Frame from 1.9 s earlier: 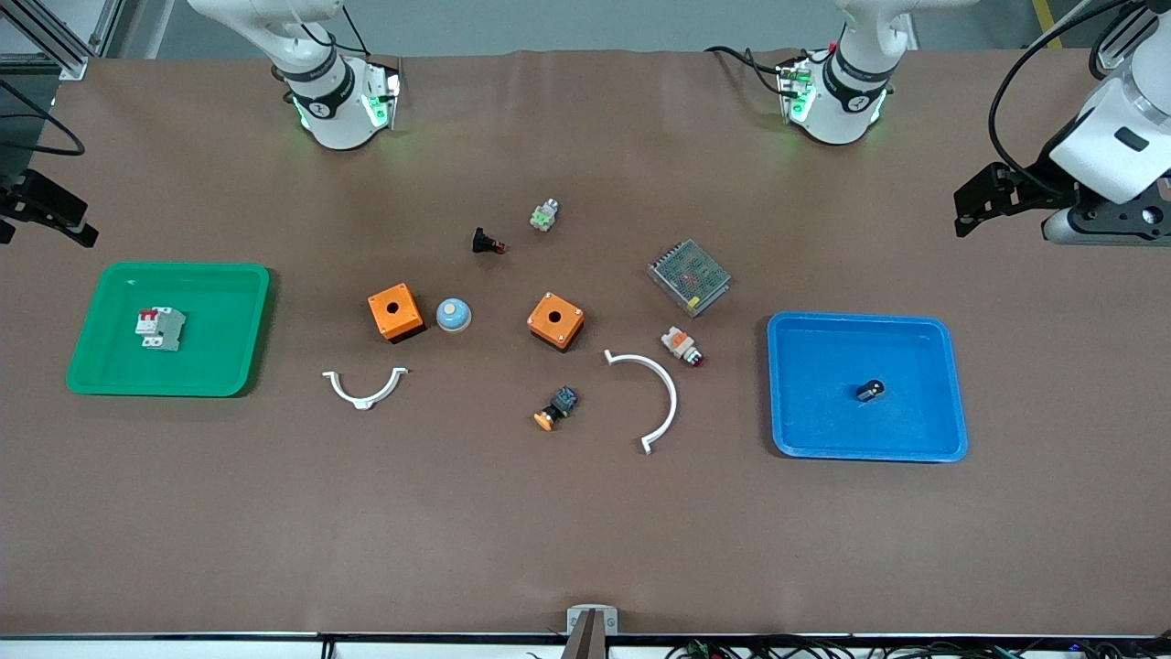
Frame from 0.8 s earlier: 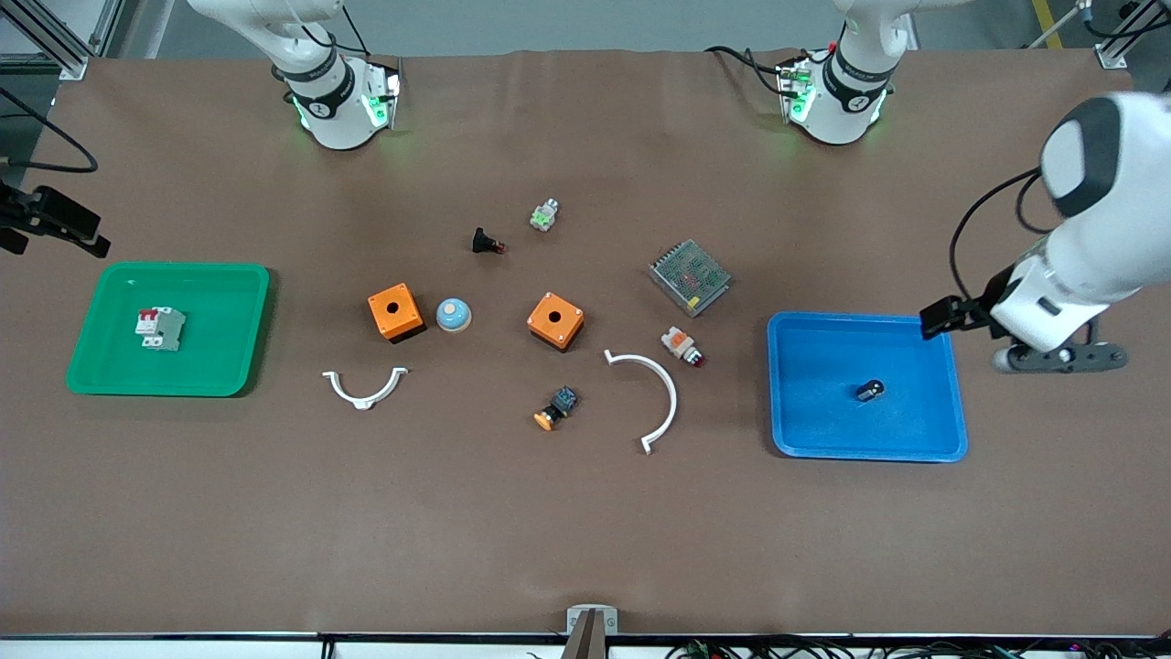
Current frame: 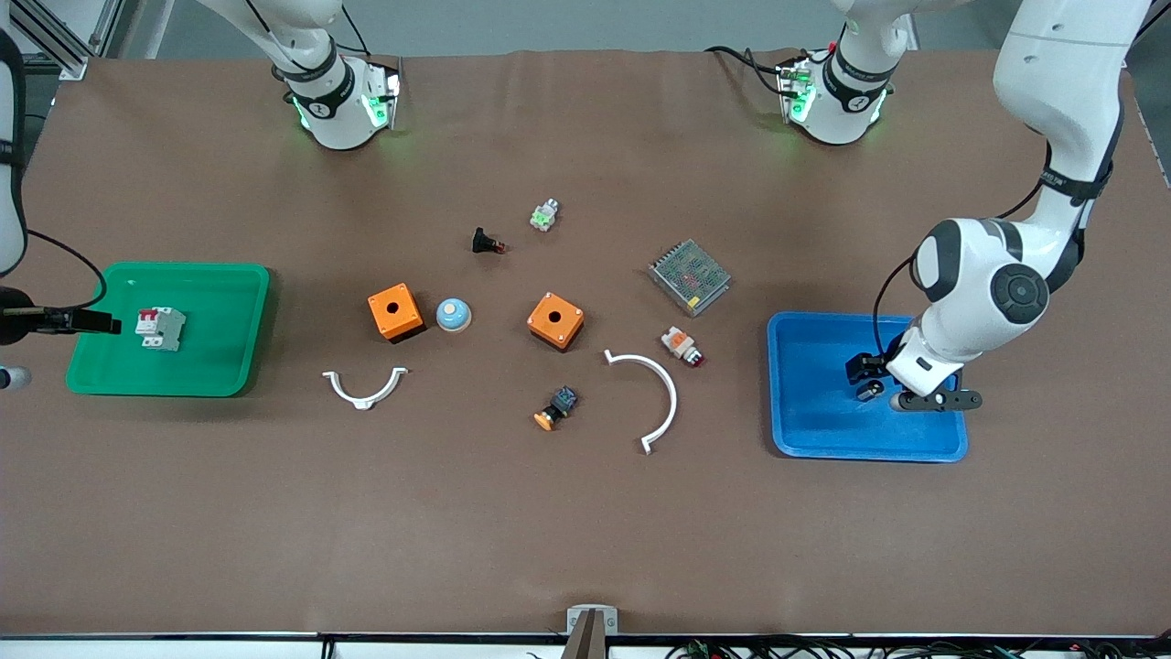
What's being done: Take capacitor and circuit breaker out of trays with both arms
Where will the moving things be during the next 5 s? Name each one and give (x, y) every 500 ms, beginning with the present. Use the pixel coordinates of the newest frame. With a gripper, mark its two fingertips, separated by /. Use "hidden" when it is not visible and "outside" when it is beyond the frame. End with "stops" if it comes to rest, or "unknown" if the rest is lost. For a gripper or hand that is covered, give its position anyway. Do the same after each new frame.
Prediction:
small black capacitor: (869, 390) (869, 390) (869, 390) (869, 390) (859, 380) (810, 360) (729, 340) (651, 319) (614, 310) (608, 323) (626, 315)
white and red circuit breaker: (159, 328) (159, 328) (159, 328) (159, 328) (159, 328) (157, 326) (153, 323) (150, 317) (205, 311) (343, 307) (433, 311)
robot's left gripper: (853, 380)/(895, 379) (853, 387)/(886, 385) (856, 393)/(882, 392) (860, 393)/(876, 392) (864, 390)/(883, 390) (788, 362)/(807, 361) (709, 336)/(726, 333) (665, 328)/(682, 323) (629, 314)/(644, 308) (617, 321)/(645, 308) (674, 372)/(722, 346)
robot's right gripper: (56, 327)/(115, 327) (60, 330)/(113, 326) (104, 324)/(151, 322) (117, 318)/(161, 317) (125, 319)/(157, 319) (138, 318)/(158, 317) (140, 319)/(159, 318) (128, 307)/(149, 304) (181, 304)/(205, 303) (328, 294)/(351, 296) (431, 293)/(452, 297)

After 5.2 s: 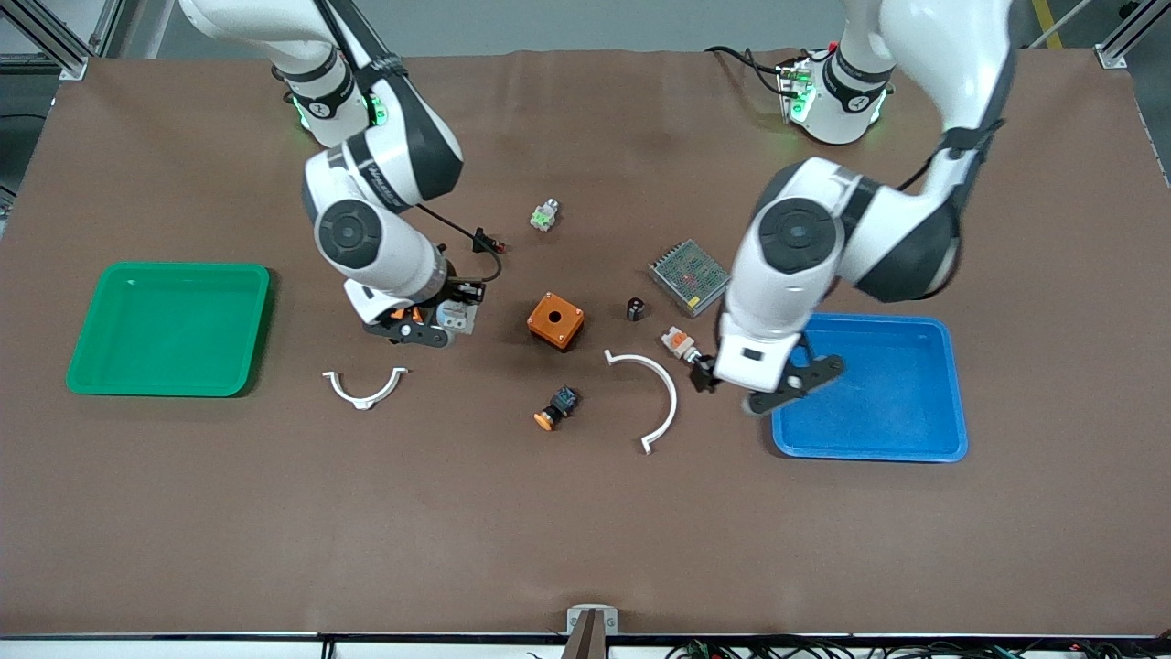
white and red circuit breaker: (456, 313) (481, 313) (488, 315) (495, 317) stops
robot's left gripper: (713, 387)/(767, 362) (853, 375)/(923, 361) (930, 312)/(1008, 307) (986, 242)/(1064, 239) (995, 225)/(1073, 223) (973, 219)/(1051, 219) (973, 219)/(1050, 219) stops
robot's right gripper: (450, 295)/(471, 299) (474, 296)/(495, 300) (484, 301)/(503, 305) (484, 299)/(512, 304) (419, 257)/(472, 269) (276, 242)/(332, 254) (150, 244)/(210, 248) (49, 223)/(121, 226) (26, 228)/(102, 232) (12, 233)/(89, 238) (17, 240)/(93, 245)

